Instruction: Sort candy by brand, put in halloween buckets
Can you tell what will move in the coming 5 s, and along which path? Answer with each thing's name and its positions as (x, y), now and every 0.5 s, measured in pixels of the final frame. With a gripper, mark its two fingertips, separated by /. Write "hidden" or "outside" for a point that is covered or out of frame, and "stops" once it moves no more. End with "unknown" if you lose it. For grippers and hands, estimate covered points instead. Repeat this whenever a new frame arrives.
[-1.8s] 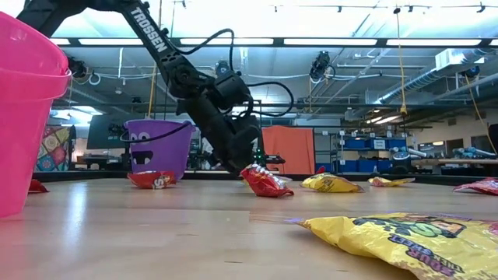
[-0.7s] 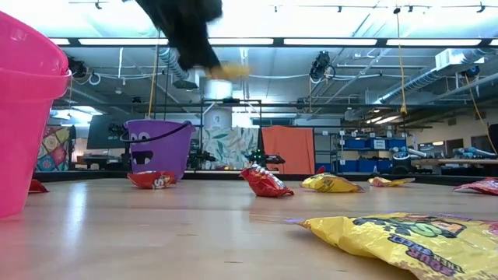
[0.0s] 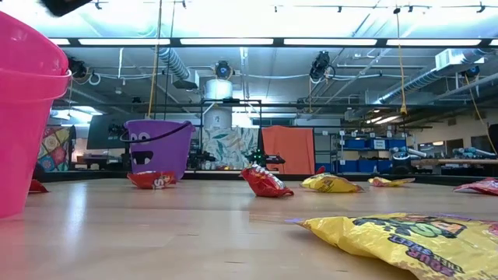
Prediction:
robot's left gripper: outside outside outside outside outside (37, 52)/(28, 47) (80, 69)/(81, 67) (122, 78)/(125, 72) (48, 113)/(40, 110) (16, 141)/(7, 136) outside

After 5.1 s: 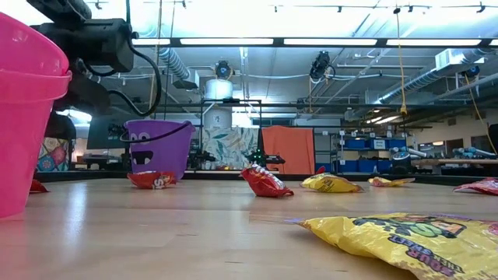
red Skittles candy packet: (30, 187) (30, 186) (43, 178) (111, 131) (168, 87) (174, 102) (170, 112) hidden hidden hidden hidden
robot's left gripper: (7, 161)/outside outside (1, 184)/outside (98, 132)/(98, 131) (174, 77)/(174, 77) (169, 102)/(169, 102) (163, 104)/(168, 104) (187, 39)/(193, 29) outside (168, 15)/(164, 3) (141, 105)/(136, 99)

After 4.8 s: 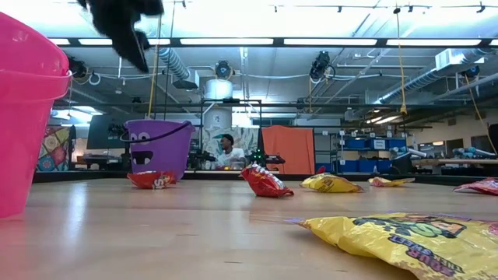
red Skittles candy packet: (152, 180) (152, 180) (152, 180) (156, 166) (167, 111) (176, 68) (170, 73) (164, 79) stops
robot's left gripper: (147, 73)/(141, 65) (150, 131)/(147, 128) (152, 168)/(149, 168) (149, 179)/(146, 179) (193, 71)/(193, 71) (182, 62)/(182, 62) (171, 63)/(171, 63) (169, 77)/(170, 77) (165, 80)/(169, 77) (163, 81)/(169, 77) (160, 82)/(168, 76)

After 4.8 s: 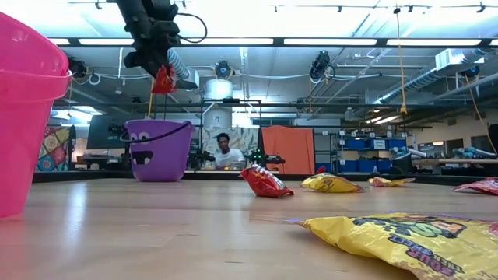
robot's left gripper: (162, 82)/(169, 76) (158, 84)/(169, 76) (161, 83)/(169, 77) (173, 73)/(181, 62) (234, 29)/(237, 8) outside outside outside stops
robot's right gripper: outside outside outside outside (293, 32)/(298, 39) (328, 132)/(334, 139) (331, 172)/(337, 178) (315, 164)/(316, 164) (312, 155)/(315, 162) (326, 167)/(328, 176) (341, 183)/(345, 191)

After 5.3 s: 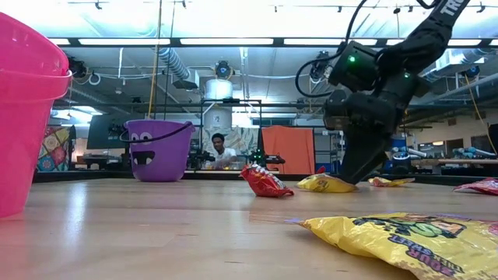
yellow Sour Patch candy packet: (326, 184) (303, 158) (292, 105) (285, 27) hidden hidden hidden (69, 1) (68, 1) (59, 3) hidden
robot's right gripper: (341, 182)/(344, 190) (338, 183)/(338, 183) (303, 105)/(303, 105) (307, 16)/(307, 16) (227, 5)/(227, 5) outside outside outside outside (87, 1)/(88, 2) outside

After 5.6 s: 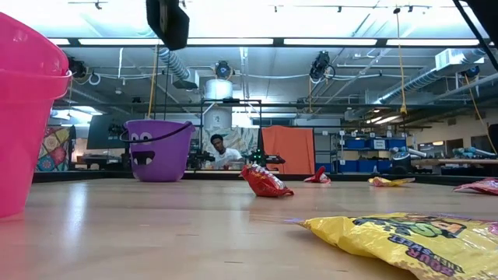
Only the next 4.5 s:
robot's left gripper: outside outside outside outside outside (261, 82)/(268, 76) (298, 127)/(308, 124) (320, 151)/(331, 144) (311, 174)/(324, 168) (315, 169)/(327, 162)

